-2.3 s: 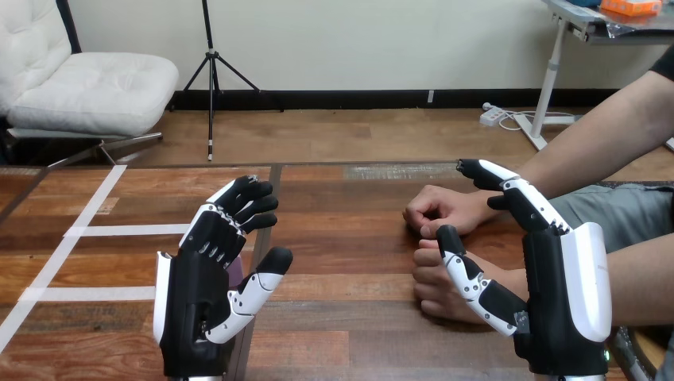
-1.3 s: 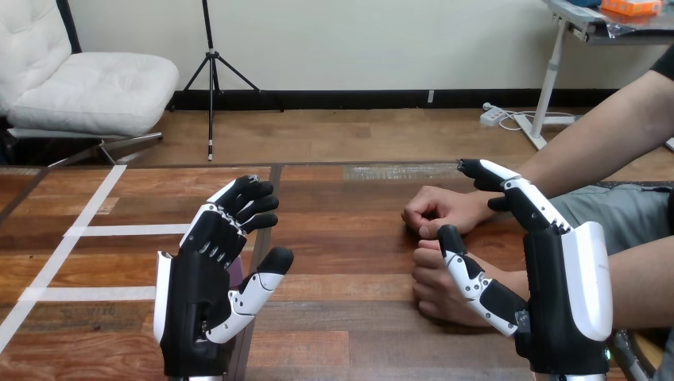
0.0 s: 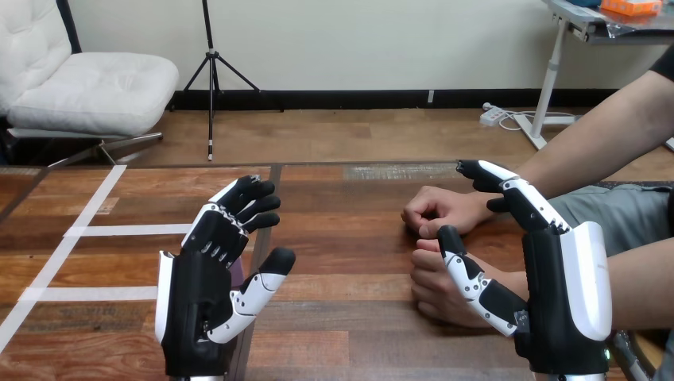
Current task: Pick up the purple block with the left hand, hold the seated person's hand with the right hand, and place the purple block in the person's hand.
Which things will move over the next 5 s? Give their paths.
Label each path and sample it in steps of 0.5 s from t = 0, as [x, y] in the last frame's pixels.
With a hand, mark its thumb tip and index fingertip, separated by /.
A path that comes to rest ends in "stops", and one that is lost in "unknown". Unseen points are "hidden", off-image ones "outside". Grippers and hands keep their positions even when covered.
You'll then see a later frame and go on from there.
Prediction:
left robot hand: [289, 252]/[279, 219] [298, 255]/[282, 213] [292, 253]/[273, 182] [286, 252]/[263, 151] [285, 254]/[260, 142] [287, 258]/[262, 147] [298, 268]/[278, 157] [308, 277]/[294, 167] [303, 283]/[292, 180] [298, 286]/[286, 188] [294, 287]/[282, 193]

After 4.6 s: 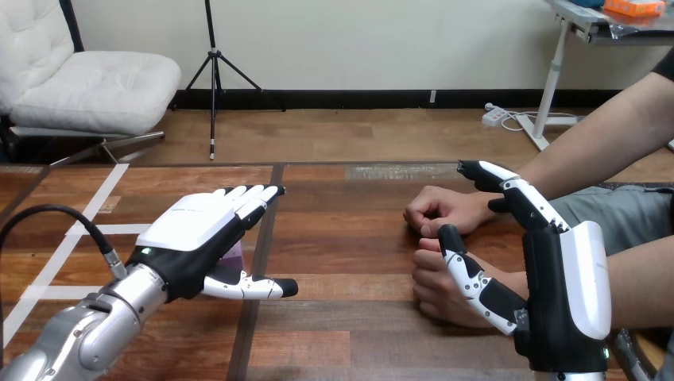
left robot hand: [297, 286]/[285, 189] [293, 287]/[281, 194] [286, 284]/[271, 193] [279, 280]/[261, 193] [271, 283]/[253, 197] [266, 286]/[247, 203] [265, 285]/[246, 205] [264, 284]/[244, 203] [263, 284]/[242, 204] [267, 284]/[244, 204] [271, 284]/[249, 205]

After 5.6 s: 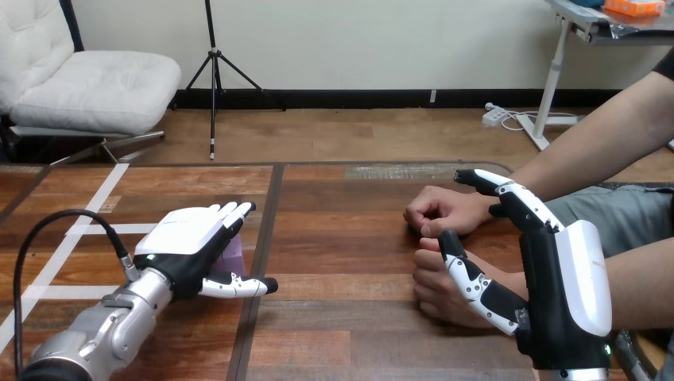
purple block: [222, 259] [222, 259] [223, 259] [224, 260] [224, 261] [223, 261] [222, 262] [228, 261] [233, 260] [240, 257] [250, 243]
left robot hand: [276, 284]/[255, 205] [275, 284]/[257, 212] [272, 283]/[257, 220] [255, 284]/[251, 238] [253, 283]/[247, 240] [251, 283]/[244, 243] [249, 282]/[241, 245] [256, 279]/[246, 243] [264, 276]/[252, 241] [273, 270]/[259, 237] [286, 247]/[265, 219]

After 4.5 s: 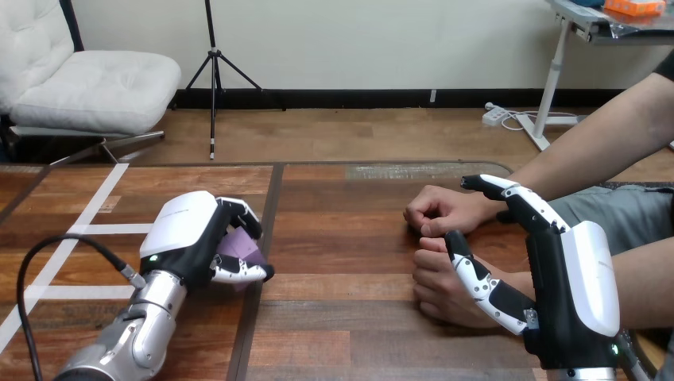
purple block: [240, 257] [250, 243] [265, 236] [281, 243] [285, 235] [283, 226] [285, 227] stops
left robot hand: [273, 270]/[259, 237] [286, 247]/[265, 219] [298, 229]/[273, 209] [310, 226]/[286, 214] [313, 219]/[292, 204] [311, 211]/[289, 196] [312, 211]/[290, 197] stops
right robot hand: [451, 233]/[461, 181] [451, 232]/[462, 181] [453, 235]/[463, 182] [459, 242]/[470, 185] [470, 280]/[485, 187] [505, 328]/[505, 218] [523, 331]/[513, 229] [540, 334]/[521, 241] [549, 337]/[524, 250] [547, 341]/[520, 258] [545, 347]/[517, 266]

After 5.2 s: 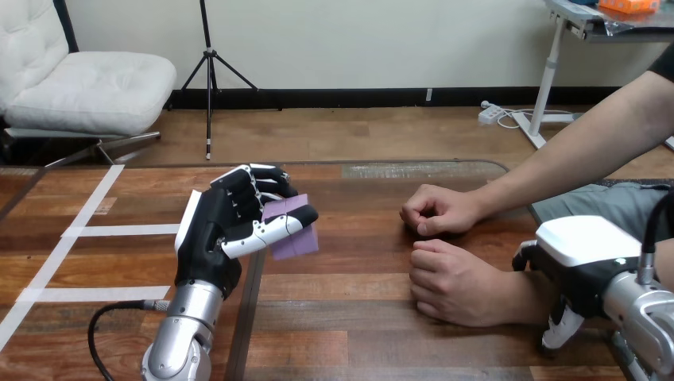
right robot hand: [544, 349]/[516, 269] [541, 351]/[514, 270] [538, 345]/[513, 270] [537, 338]/[516, 270] [538, 333]/[521, 270] [538, 332]/[522, 270] [538, 332]/[523, 270] [536, 331]/[523, 269] [531, 331]/[521, 269] [528, 328]/[520, 269] [523, 321]/[517, 264]
human hand on the left: [415, 244]/[420, 262] [415, 244]/[420, 262] [415, 244]/[420, 262] [415, 244]/[421, 262] [416, 244]/[421, 262] [416, 243]/[421, 261] [418, 240]/[423, 259] [419, 238]/[423, 258] [417, 238]/[422, 258] [413, 240]/[415, 261] [403, 233]/[379, 274]

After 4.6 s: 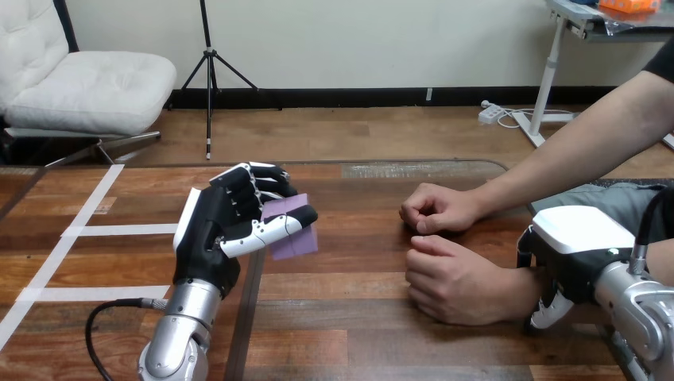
purple block: [290, 226] [300, 232] [321, 236] [335, 242] [345, 247] [347, 250] [353, 257] [360, 261] [365, 263] stops
left robot hand: [316, 213]/[296, 195] [326, 218]/[306, 199] [348, 223]/[327, 204] [361, 230]/[342, 211] [372, 234]/[354, 216] [374, 237]/[356, 218] [380, 243]/[364, 224] [389, 247]/[371, 219] [398, 250]/[379, 216] [403, 252]/[385, 216] [407, 252]/[388, 216]
right robot hand: [528, 327]/[520, 268] [521, 320]/[516, 263] [514, 309]/[507, 254] [511, 307]/[503, 250] [509, 305]/[500, 247] [507, 304]/[498, 245] [502, 299]/[493, 241] [496, 291]/[486, 234] [491, 285]/[479, 228] stops
human hand on the left: [412, 241]/[414, 262] [401, 232]/[371, 277] [393, 224]/[345, 306] [396, 221]/[343, 306] [398, 216]/[339, 305] [392, 211]/[337, 304] [381, 211]/[333, 304] [367, 215]/[328, 304] [356, 225]/[327, 302] [354, 230]/[330, 298] [356, 230]/[334, 294]

